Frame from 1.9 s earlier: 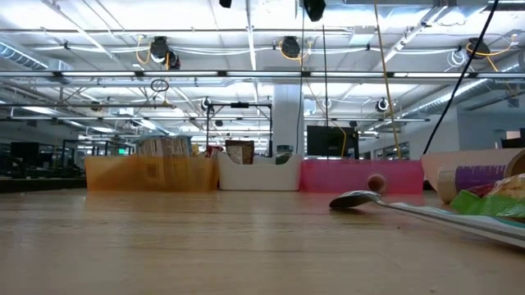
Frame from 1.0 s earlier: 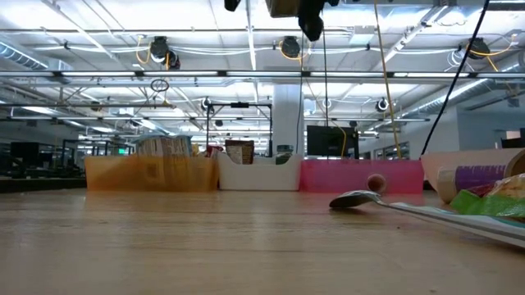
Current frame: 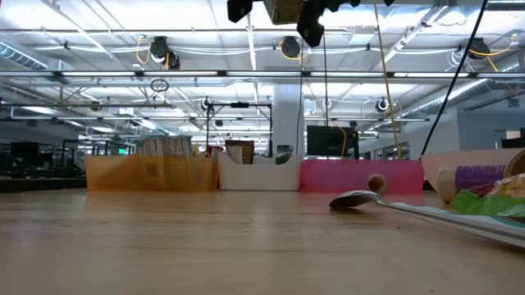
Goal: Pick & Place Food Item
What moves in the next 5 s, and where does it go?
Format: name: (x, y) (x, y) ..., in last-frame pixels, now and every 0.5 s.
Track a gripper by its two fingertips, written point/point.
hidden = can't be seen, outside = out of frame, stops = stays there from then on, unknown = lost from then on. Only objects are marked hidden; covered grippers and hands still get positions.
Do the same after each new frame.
white-labelled bottle: (283, 7) (277, 2) (270, 8) (264, 38) (257, 79) (251, 120) (236, 140) (235, 150) (232, 157) (234, 162) (234, 163)
robot's left gripper: outside outside (261, 1)/outside (257, 24)/(262, 9) (259, 78)/(269, 70) (249, 113)/(260, 109) (234, 132)/(248, 130) (232, 141)/(245, 141) (229, 148)/(242, 148) (231, 154)/(245, 154) (229, 154)/(246, 154)
robot's right gripper: outside/(272, 8) outside/(272, 12) outside/(286, 15) (307, 13)/(305, 44) (317, 40)/(316, 63) (325, 73)/(326, 95) (334, 83)/(336, 105) stops

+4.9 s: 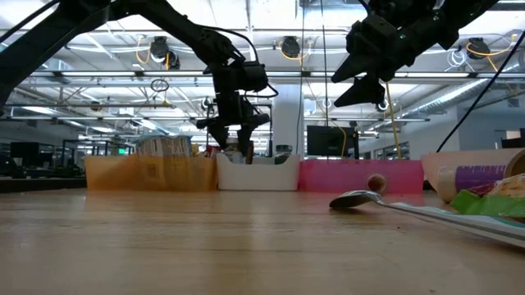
robot's left gripper: (230, 154)/(245, 154) (230, 153)/(247, 152) (228, 131)/(244, 130) (277, 64)/(290, 49) outside outside outside outside outside outside outside
robot's right gripper: (332, 81)/(335, 104) (333, 82)/(336, 105) (333, 82)/(336, 105) (344, 56)/(336, 90) (355, 22)/(343, 56) outside/(342, 27) outside/(334, 17) outside/(338, 1) outside outside/(402, 3) outside/(493, 58)

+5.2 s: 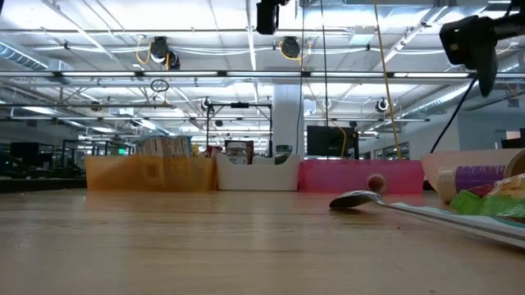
jar with tan lid: (520, 172) (520, 172) (518, 170) (515, 168) hidden hidden hidden hidden hidden (396, 1) (388, 3)
robot's right gripper: outside/(486, 92) outside/(502, 153) outside/(492, 182) outside/(497, 180) (475, 42)/(417, 64) outside outside outside outside outside outside/(369, 12)

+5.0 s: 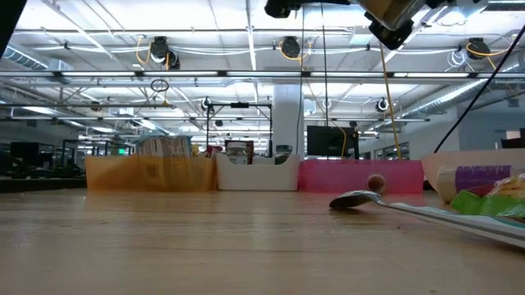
jar with tan lid: (388, 3) (378, 11) (366, 21) (358, 29) (360, 33) (359, 38) (344, 47) (329, 57) (249, 38) (232, 60) (241, 68)
robot's left gripper: outside (342, 8)/outside (332, 22)/outside (324, 34)/outside (319, 41)/outside (337, 43)/(365, 4) (335, 44)/(362, 5) (308, 58)/(334, 26) (238, 40)/(258, 19) (223, 56)/(238, 43) (231, 65)/(242, 57)
robot's right gripper: outside/(369, 12) outside/(366, 35) (377, 18)/(359, 47) (367, 28)/(353, 53) (367, 29)/(353, 52) (373, 36)/(357, 59) (371, 29)/(354, 55) (379, 28)/(361, 53) (382, 20)/(368, 46) (373, 37)/(364, 64) (336, 43)/(337, 72)

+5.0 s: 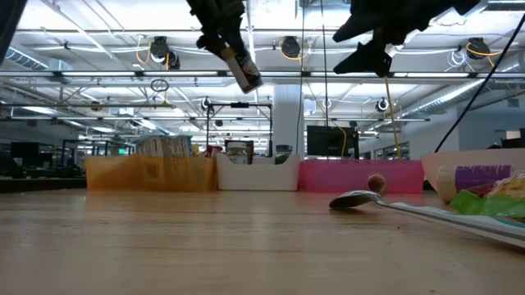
jar with tan lid: (241, 68) (252, 96) (259, 119) (260, 138) (258, 149) (260, 156) (260, 157) (259, 166) stops
robot's left gripper: (231, 65)/(242, 57) (248, 88)/(256, 83) (253, 114)/(261, 111) (255, 128)/(264, 126) (251, 142)/(260, 143) (256, 144)/(264, 145) (256, 145)/(263, 146) (256, 144)/(264, 146) (263, 122)/(273, 122) (260, 23)/(271, 7) outside
robot's right gripper: (336, 43)/(337, 72) (337, 57)/(338, 83) (347, 70)/(347, 93) (357, 89)/(357, 111) (356, 89)/(356, 111) (353, 93)/(355, 113) (353, 92)/(355, 113) (353, 93)/(355, 113) (353, 92)/(355, 113) (348, 88)/(352, 110) (342, 82)/(349, 108)

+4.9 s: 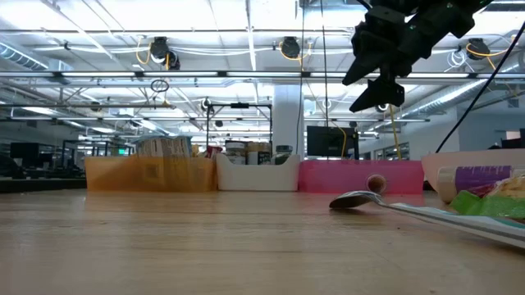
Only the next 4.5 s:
green and orange food packet: (499, 199) (499, 199) (499, 199) (499, 199) (499, 199) (499, 199) (500, 199) (508, 200) (505, 194) (455, 164)
metal spoon: (427, 213) (427, 213) (427, 213) (427, 213) (427, 213) (427, 213) (427, 213) (426, 213) (425, 217) (422, 226)
robot's left gripper: outside outside (234, 18)/outside (273, 34)/outside (273, 33)/outside (272, 29)/outside (273, 33)/outside (275, 39)/outside (275, 40)/(275, 1) (281, 20)/outside
robot's right gripper: (345, 86)/(352, 110) (333, 71)/(341, 99) (345, 57)/(346, 92) (417, 25)/(393, 83) outside outside outside outside outside (457, 91)/(457, 91)

